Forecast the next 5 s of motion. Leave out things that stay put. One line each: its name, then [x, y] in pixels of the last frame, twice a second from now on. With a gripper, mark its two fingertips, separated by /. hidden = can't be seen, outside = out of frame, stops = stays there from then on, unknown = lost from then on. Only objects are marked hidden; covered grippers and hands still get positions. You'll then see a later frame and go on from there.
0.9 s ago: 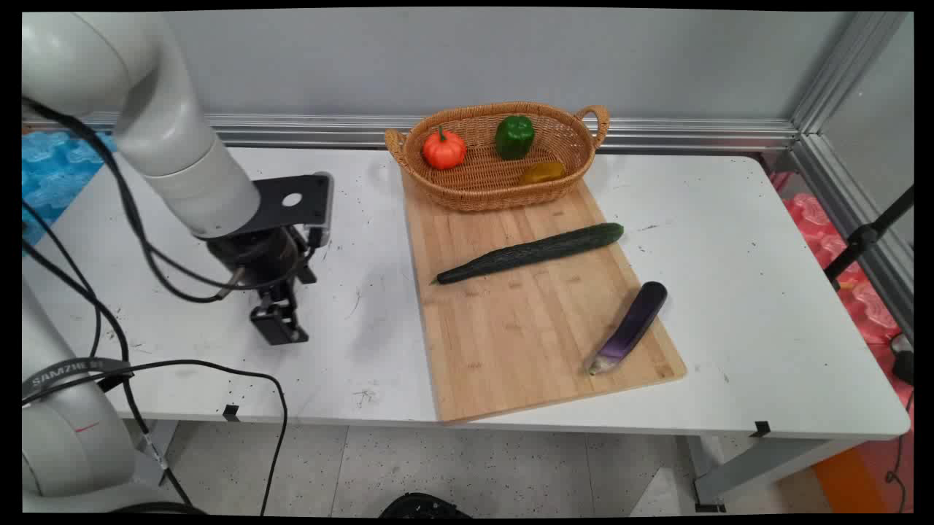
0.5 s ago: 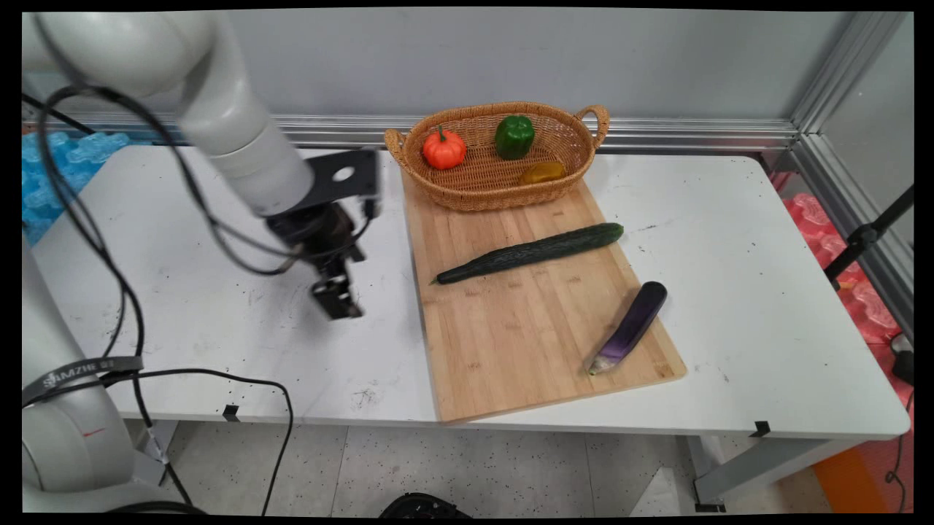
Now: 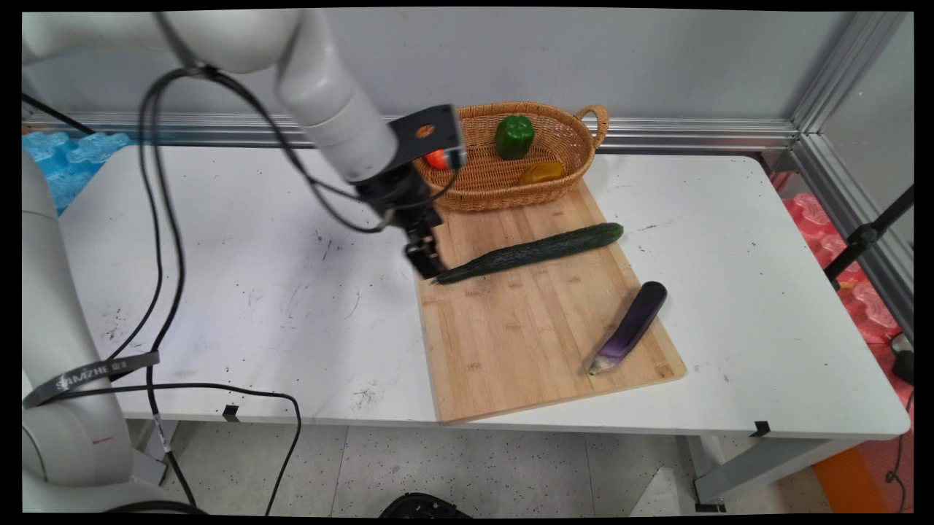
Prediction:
dark green cucumber: [531, 252] [531, 252] [531, 252] [531, 252] [531, 252] [534, 250] [538, 238] [551, 194] [551, 149] [536, 132] [532, 125]
robot gripper: [435, 274]/[433, 222] [494, 258]/[484, 209] [521, 260]/[506, 214] [538, 266]/[520, 222] [544, 269]/[528, 230] [544, 258]/[537, 239] [552, 245]/[543, 226] [562, 203]/[554, 184] [559, 156]/[550, 139] [542, 139]/[534, 123] [536, 133]/[529, 116]

